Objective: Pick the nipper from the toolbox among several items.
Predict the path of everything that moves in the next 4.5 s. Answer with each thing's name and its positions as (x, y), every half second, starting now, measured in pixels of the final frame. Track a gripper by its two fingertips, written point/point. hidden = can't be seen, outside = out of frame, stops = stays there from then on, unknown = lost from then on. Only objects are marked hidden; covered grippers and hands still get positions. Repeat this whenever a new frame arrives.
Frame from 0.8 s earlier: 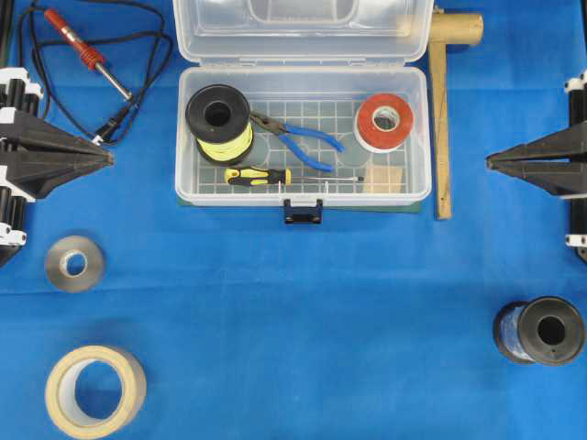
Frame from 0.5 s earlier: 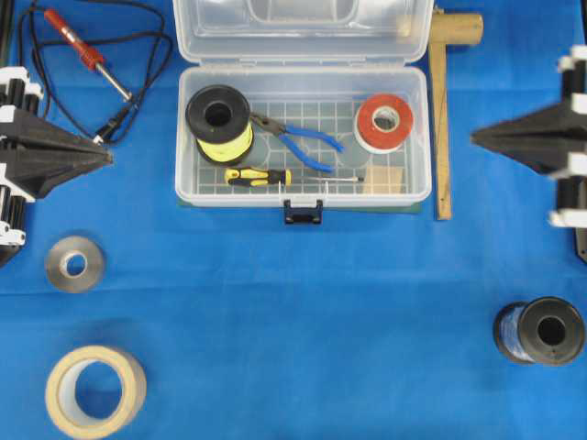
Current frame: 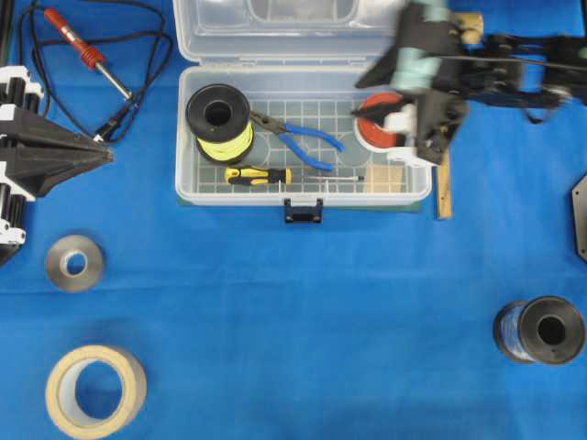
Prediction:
blue-handled nipper pliers: (297, 140) (297, 140) (296, 139) (292, 116) (303, 148) (312, 231) (306, 291) stops
robot's right gripper: (350, 119)/(359, 82) (312, 141)/(322, 98) (306, 141)/(313, 111) (307, 119)/(310, 106) (330, 100)/(333, 85) (336, 235)/(335, 219) (321, 290)/(321, 275) (325, 312)/(325, 260) (390, 271)/(385, 210) unknown

